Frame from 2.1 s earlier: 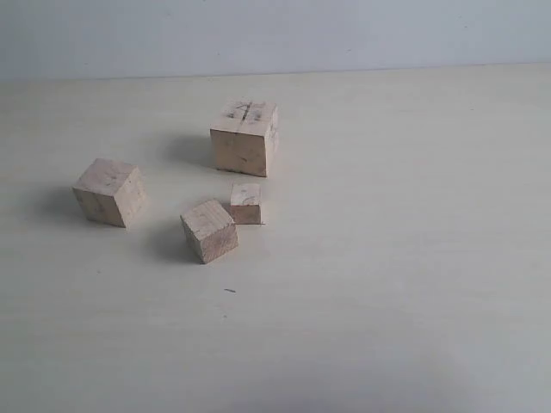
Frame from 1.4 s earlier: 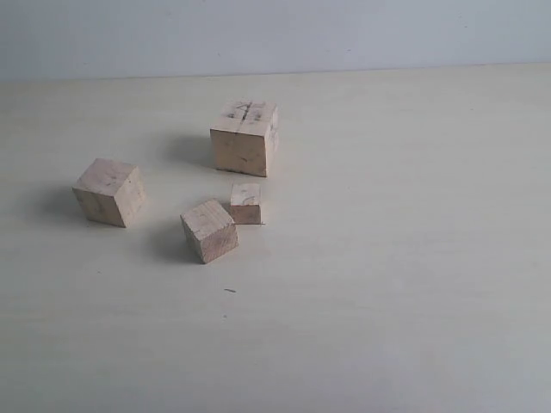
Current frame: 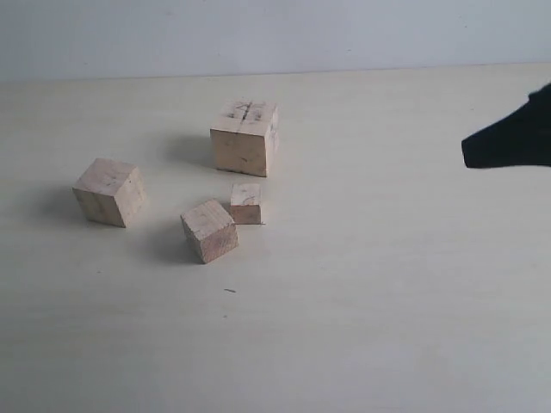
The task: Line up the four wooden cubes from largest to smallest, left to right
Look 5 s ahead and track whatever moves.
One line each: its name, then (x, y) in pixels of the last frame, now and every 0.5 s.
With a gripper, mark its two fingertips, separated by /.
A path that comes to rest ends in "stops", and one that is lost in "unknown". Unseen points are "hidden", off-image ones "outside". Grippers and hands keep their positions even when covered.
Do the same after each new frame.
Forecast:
largest wooden cube: (244, 138) (244, 138) (244, 138) (244, 138) (244, 138) (243, 139) (235, 149) (215, 127) (100, 116) (32, 137) (60, 159)
second-largest wooden cube: (109, 192) (109, 192) (109, 192) (109, 192) (109, 192) (109, 192) (109, 192) (109, 192) (109, 192) (109, 192) (132, 187)
robot's right gripper: (469, 153)/(469, 153) (401, 67)/(413, 71) (321, 88)/(365, 54) (279, 117)/(319, 75) (238, 136)/(265, 89) (244, 156)/(270, 112) (240, 166)/(258, 128) (224, 124)/(243, 85) (74, 165)/(93, 104) outside/(16, 84) (20, 180)/(45, 124)

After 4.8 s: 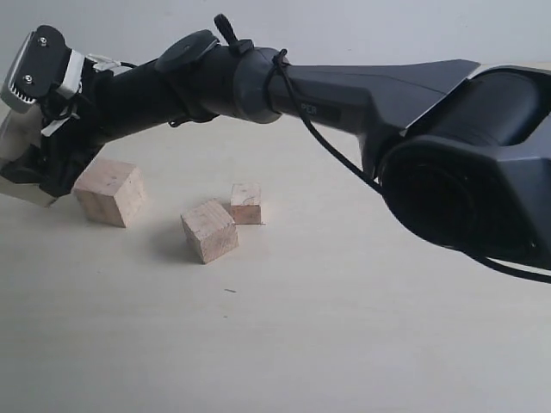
largest wooden cube: (33, 155) (102, 165) (121, 173) (131, 184) (140, 190) (139, 192) (137, 194) stops
second-largest wooden cube: (109, 192) (167, 180) (190, 176) (193, 176) (204, 176) stops
robot's right gripper: (3, 169)/(28, 111) (72, 176)/(96, 126) (99, 202)/(111, 151) (114, 202)/(130, 152) (117, 204)/(136, 157) (117, 205)/(136, 157) (111, 207)/(134, 154) (100, 201)/(128, 145) (119, 112)/(134, 86) (201, 73)/(223, 54) (224, 120)/(224, 120)

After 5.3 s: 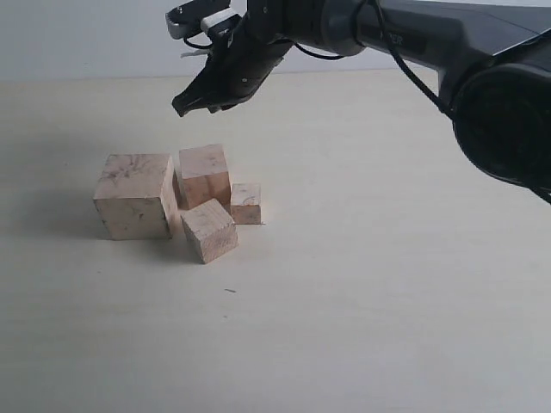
second-largest wooden cube: (204, 176) (204, 176) (201, 185) (198, 194) (195, 200) stops
second-smallest wooden cube: (209, 231) (209, 231) (209, 231) (210, 238) stops
robot's right gripper: (213, 106)/(213, 106) (216, 132)/(216, 132) (212, 156)/(212, 156) (212, 162)/(212, 162) (190, 164)/(190, 163) (201, 155)/(201, 155) (196, 77)/(197, 77) (234, 144)/(234, 144) (230, 189)/(230, 189) (246, 195)/(246, 195) (231, 205)/(231, 205)

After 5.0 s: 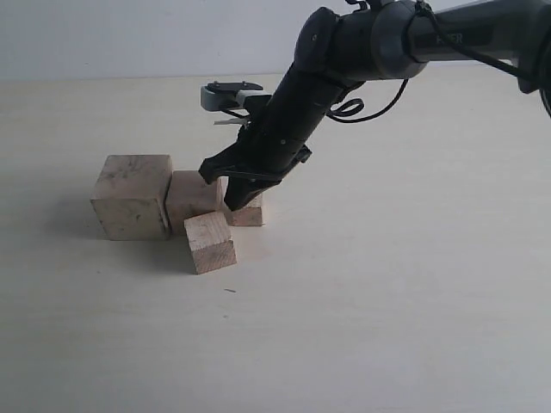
second-smallest wooden cube: (210, 242) (210, 242) (210, 242) (210, 242) (210, 242) (212, 242) (215, 242) (239, 234) (288, 199) (290, 179) (270, 186)
smallest wooden cube: (248, 206) (282, 179) (278, 166) (278, 166) (278, 166) (278, 166) (278, 166) (278, 166) hidden (278, 166) hidden
robot's right gripper: (231, 205)/(231, 205) (278, 176)/(278, 176) (316, 143)/(316, 143) (247, 174)/(247, 174) (192, 232)/(237, 211) (162, 255)/(243, 225) (171, 265)/(244, 240) (209, 257)/(251, 234) (291, 205)/(323, 178) (300, 205)/(300, 171) (272, 198)/(271, 166)

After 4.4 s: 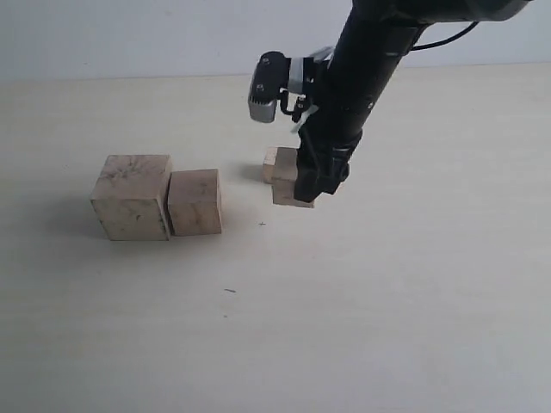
second-smallest wooden cube: (294, 177) (274, 185) (254, 192) (251, 195) (248, 198) (245, 200) (245, 200) (245, 200) (244, 201) (242, 201) (232, 202)
robot's right gripper: (302, 198)/(306, 164) (276, 194)/(276, 162) (261, 210)/(262, 180) (259, 209)/(261, 180) (258, 208)/(260, 178) (248, 214)/(253, 179) (238, 182)/(251, 149) (277, 162)/(292, 138) (286, 195)/(296, 180) (268, 199)/(280, 186) (257, 197)/(270, 185)

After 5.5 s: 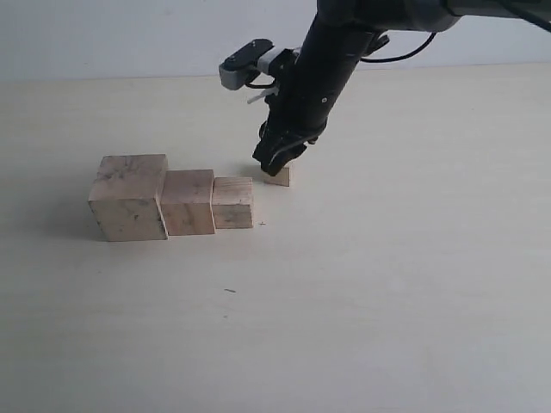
smallest wooden cube: (278, 166) (278, 166) (278, 166) (279, 171) (280, 182) (278, 197) (273, 203) stops
robot's right gripper: (266, 174)/(279, 161) (274, 152)/(295, 124) (274, 176)/(294, 143) (275, 176)/(292, 153) (287, 187)/(299, 165) (280, 205)/(283, 181) (275, 211)/(279, 188) (272, 211)/(277, 183) (278, 204)/(289, 176) (304, 197)/(305, 195) (295, 203)/(295, 202)

